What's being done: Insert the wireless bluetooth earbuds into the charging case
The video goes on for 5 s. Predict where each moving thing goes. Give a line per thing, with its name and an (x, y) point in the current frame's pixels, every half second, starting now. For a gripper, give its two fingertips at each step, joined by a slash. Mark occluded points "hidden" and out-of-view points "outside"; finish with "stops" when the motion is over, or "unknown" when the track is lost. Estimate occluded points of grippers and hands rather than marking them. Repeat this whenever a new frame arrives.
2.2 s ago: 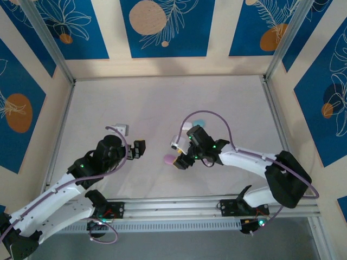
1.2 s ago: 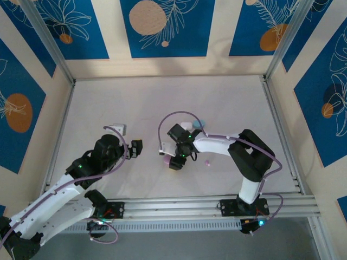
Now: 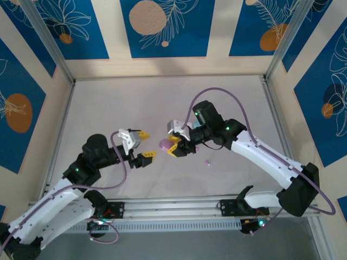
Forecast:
purple charging case: (166, 145) (166, 145) (166, 144) (167, 141) (167, 139) stops
robot's left gripper: (150, 136)/(157, 151) (159, 139)/(162, 152) (162, 137)/(164, 149) (163, 139)/(165, 146) (163, 135)/(165, 141) (163, 135)/(165, 141) (163, 135)/(165, 141) (163, 133)/(165, 142) (164, 132)/(168, 146) (165, 133)/(168, 144) (166, 134)/(168, 143)
robot's right gripper: (168, 151)/(168, 144) (168, 152)/(167, 144) (167, 151)/(166, 143) (168, 150)/(167, 141) (169, 147)/(169, 138) (169, 144)/(169, 135) stops

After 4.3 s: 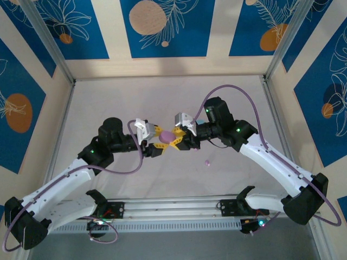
purple charging case: (167, 137) (167, 137) (167, 137) (167, 137) (167, 137) (167, 136) (168, 136) (169, 134) (169, 131) (169, 129) (168, 125)
robot's left gripper: (165, 133)/(168, 144) (165, 133)/(168, 144) (166, 134)/(168, 144) (166, 134)/(168, 143) (166, 133)/(168, 143) (166, 134)/(168, 142) (166, 134)/(168, 142) (167, 133)/(169, 140) (168, 130)/(170, 138) (168, 131)/(170, 138) (167, 127)/(170, 134)
robot's right gripper: (171, 143)/(171, 136) (171, 144)/(171, 137) (171, 143)/(171, 137) (171, 143)/(171, 137) (170, 143)/(171, 136) (171, 142)/(171, 136) (171, 143)/(171, 136) (174, 141)/(174, 131) (175, 137)/(176, 128) (175, 126)/(178, 119) (174, 121)/(179, 113)

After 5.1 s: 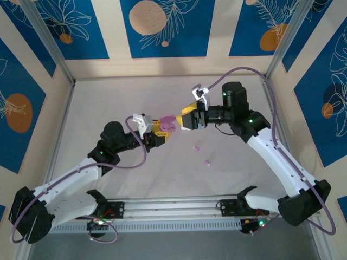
first purple earbud: (208, 163) (208, 163) (208, 163) (208, 163) (208, 163) (208, 163) (208, 163) (208, 163) (207, 162) (199, 151) (190, 134)
robot's right gripper: (177, 118)/(182, 111) (209, 130)/(214, 133) (205, 156)/(211, 158) (206, 161)/(212, 162) (205, 159)/(211, 160) (205, 161)/(210, 162) (205, 161)/(210, 162) (205, 162)/(210, 162) (206, 162)/(210, 162) (195, 148)/(198, 149) (189, 130)/(190, 132)

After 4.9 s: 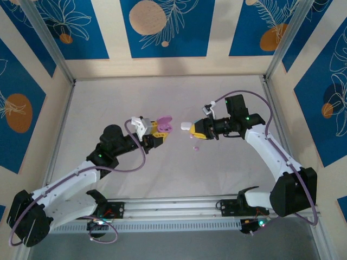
first purple earbud: (191, 135) (186, 131) (180, 127) (176, 124) (175, 124) (174, 124) (174, 125) (174, 125) (172, 125) (168, 125) (164, 125)
robot's right gripper: (190, 132)/(191, 133) (187, 124)/(188, 126) (176, 124)/(178, 125) (174, 121)/(176, 121) (173, 121)/(175, 122) (173, 120)/(174, 121) (172, 120)/(174, 121) (173, 121)/(176, 122) (173, 120)/(178, 121) (193, 120)/(197, 120) (202, 137)/(207, 141)

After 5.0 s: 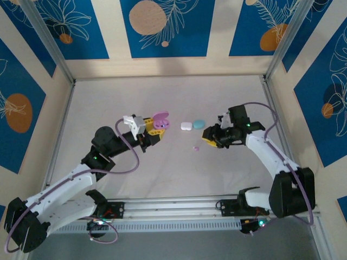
robot's right gripper: (202, 138)/(207, 141) (190, 144)/(196, 145) (189, 146)/(195, 146) (185, 154)/(190, 152) (197, 141)/(203, 143) (192, 145)/(197, 148) (190, 145)/(196, 148) stops

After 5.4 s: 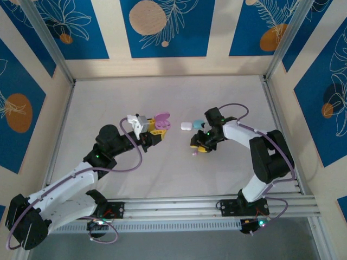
second purple earbud: (195, 153) (193, 153) (189, 151) (187, 151) (187, 151) (186, 151) (186, 151) (186, 152) (186, 152) (186, 138) (184, 126)
robot's right gripper: (192, 146)/(198, 149) (190, 150)/(196, 152) (187, 147)/(193, 149) (184, 148)/(190, 149) (185, 149)/(190, 149) (183, 149)/(188, 149) (183, 149)/(188, 149) (183, 149)/(188, 149) (184, 150)/(188, 150) (185, 133)/(188, 134) (179, 121)/(181, 122)

